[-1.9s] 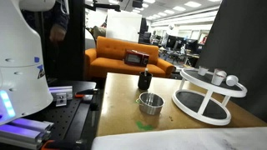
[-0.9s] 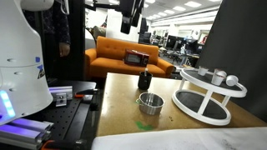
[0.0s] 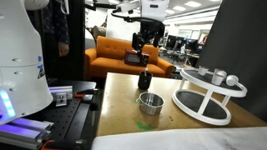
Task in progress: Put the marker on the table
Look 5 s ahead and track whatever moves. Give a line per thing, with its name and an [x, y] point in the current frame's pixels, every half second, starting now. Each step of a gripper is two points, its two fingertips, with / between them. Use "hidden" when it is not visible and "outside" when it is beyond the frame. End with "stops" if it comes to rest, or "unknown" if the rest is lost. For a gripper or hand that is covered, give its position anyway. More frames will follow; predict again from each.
gripper: [140, 55]/[154, 47] [135, 60]/[151, 56] [135, 60]/[151, 56] [136, 62]/[152, 61] [136, 68]/[151, 69] [137, 70]/[151, 72] [138, 73]/[151, 74] [140, 73]/[148, 73] [142, 73]/[147, 73] [141, 72]/[145, 72] [143, 68]/[148, 68]

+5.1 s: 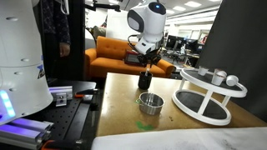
white marker with black cap: [145, 78] [145, 78] [145, 78] [145, 78] [146, 78] [145, 76] [145, 74] [144, 71] [139, 80] [134, 89] [133, 94]
gripper: [144, 68]/[150, 68] [147, 69]/[153, 70] [143, 74]/[149, 75] [144, 74]/[149, 75] [145, 75]/[148, 76] [150, 64]/[153, 65] [152, 57]/[155, 57] [143, 70]/[146, 70] [135, 79]/[138, 79] [131, 87]/[135, 88] [131, 92]/[137, 94]

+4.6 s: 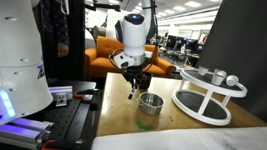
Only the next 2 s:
white marker with black cap: [133, 91] [132, 94] [132, 97] stops
gripper: [133, 87]/[136, 88] [130, 92]/[137, 94] [129, 87]/[143, 91] [119, 83]/[134, 85] [124, 83]/[140, 83]

